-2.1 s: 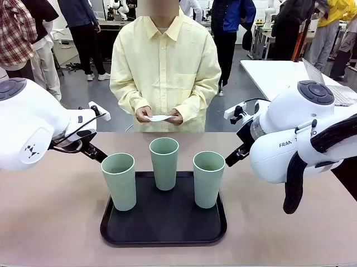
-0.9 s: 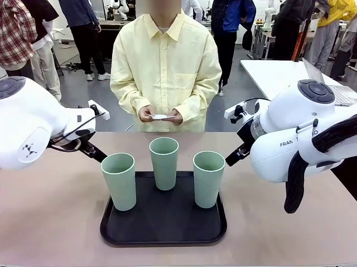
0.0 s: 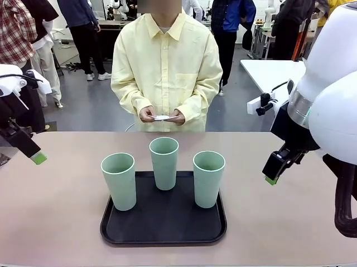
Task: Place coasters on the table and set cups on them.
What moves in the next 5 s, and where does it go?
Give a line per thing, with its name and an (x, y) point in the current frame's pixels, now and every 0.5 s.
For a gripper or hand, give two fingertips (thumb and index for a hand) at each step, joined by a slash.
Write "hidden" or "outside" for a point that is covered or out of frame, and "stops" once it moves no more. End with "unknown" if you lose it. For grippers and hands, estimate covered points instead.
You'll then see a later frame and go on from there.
white scalloped paper coaster: (160, 118) (160, 117) (161, 116) (162, 116) (162, 116) (162, 119) (161, 141) hidden hidden hidden hidden
white scalloped paper coaster: (165, 118) (166, 117) (166, 116) (167, 116) (168, 115) (170, 109) (173, 92) (170, 98) (166, 105) (159, 108) (162, 108)
hand on the left: (154, 116)/(156, 120) (155, 115)/(156, 118) (156, 114)/(157, 118) (157, 114)/(158, 118) (157, 114)/(158, 118) (156, 118)/(157, 122) (156, 140)/(153, 146) (158, 125)/(157, 132) (156, 108)/(158, 115) (152, 106)/(156, 111) (155, 106)/(158, 110)
hand on the right: (170, 116)/(164, 120) (170, 115)/(165, 119) (171, 114)/(165, 119) (172, 114)/(166, 118) (173, 113)/(167, 117) (177, 107)/(169, 112) (179, 92)/(170, 96) (177, 97)/(168, 102) (172, 103)/(163, 108) (165, 106)/(157, 111) (167, 105)/(159, 110)
robot's left gripper: (43, 162)/(26, 146) (49, 159)/(33, 147) (25, 113)/(30, 126) (2, 110)/(9, 135) outside/(0, 139) outside outside/(0, 139) outside/(0, 139) outside/(0, 139) outside/(1, 139) (44, 144)/(40, 143)
robot's right gripper: (294, 163)/(270, 181) (290, 158)/(265, 170) (303, 141)/(294, 129) (328, 160)/(331, 143) (345, 171)/(349, 154) (346, 173)/(348, 156) stops

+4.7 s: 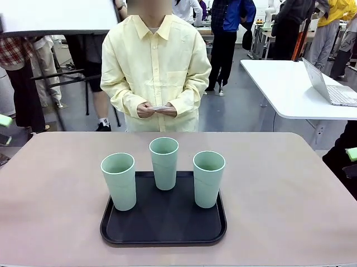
white scalloped paper coaster: (159, 108) (163, 107) (167, 108) stops
hand on the left: (152, 106)/(156, 111) (157, 105)/(160, 110) (160, 106)/(162, 111) stops
hand on the right: (165, 106)/(157, 111) (169, 105)/(161, 110) (172, 106)/(164, 111) (174, 107)/(166, 111) stops
robot's left gripper: (12, 126)/(12, 141) (56, 157)/(55, 145) (58, 176)/(65, 155) (58, 176)/(66, 155) (65, 169)/(80, 146) (71, 180)/(84, 159) (88, 180)/(96, 162) (90, 182)/(97, 164) (91, 182)/(98, 164) (98, 183)/(104, 165) (103, 186)/(111, 167)

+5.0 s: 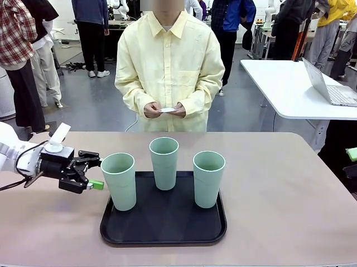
green plastic cup: (120, 181) (120, 181) (122, 182) (122, 180) (123, 181) (124, 180) (126, 179) (127, 172) (125, 147) (123, 121) (119, 105)
robot's left gripper: (103, 186)/(111, 167) (104, 192)/(114, 172) (107, 199)/(118, 179) (113, 198)/(123, 178) (115, 196)/(124, 176) (121, 199)/(130, 179) (135, 195)/(138, 187) (130, 196)/(137, 179) (130, 137)/(132, 123) (130, 135)/(132, 123) (131, 132)/(133, 120)

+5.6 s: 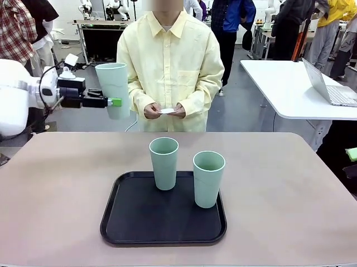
green plastic cup: (114, 90) (133, 100) (150, 107) (153, 111) (155, 115) (158, 119) (161, 123) (163, 126) (166, 129) stops
robot's left gripper: (123, 102)/(123, 97) (139, 112)/(140, 106) (154, 121)/(155, 112) (154, 120)/(155, 111) (156, 125)/(157, 116) (161, 132)/(163, 122) (168, 135)/(170, 126) (168, 138)/(170, 129) (168, 142)/(170, 133) stops

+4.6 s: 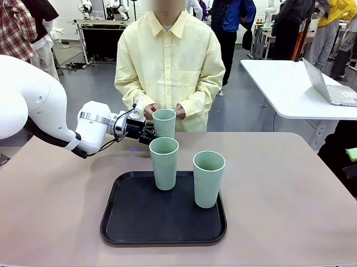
robot's left gripper: (168, 143)/(170, 133) (167, 144)/(169, 134) (162, 147)/(166, 138) (151, 148)/(155, 139) (120, 127)/(118, 120) (112, 118)/(101, 110) (112, 118)/(101, 110) (112, 118)/(101, 110) (92, 136)/(69, 132) (71, 165)/(44, 159) (67, 140)/(49, 146)

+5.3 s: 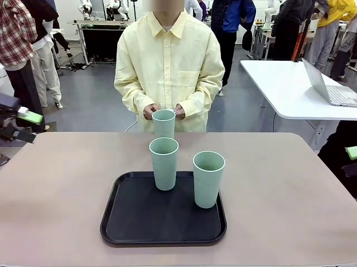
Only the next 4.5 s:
white scalloped paper coaster: (167, 111) (167, 111) (167, 111) (162, 111) (109, 130) (71, 153) (64, 166) stops
hand on the left: (159, 110)/(160, 115) (158, 110)/(160, 115) (158, 110)/(159, 115) (153, 109)/(155, 114) (103, 125)/(100, 129) (67, 147)/(61, 146) (77, 151)/(73, 148) (144, 109)/(144, 118) (153, 111)/(155, 116) (153, 111)/(155, 116)
hand on the right: (175, 110)/(168, 115) (174, 110)/(168, 115) (174, 110)/(168, 115) (174, 110)/(168, 115) (172, 109)/(168, 114) (171, 108)/(167, 113) (170, 109)/(166, 113) (167, 109)/(163, 115) (163, 110)/(159, 115) (163, 110)/(159, 115)
robot's left gripper: (40, 122)/(36, 139) outside outside stops

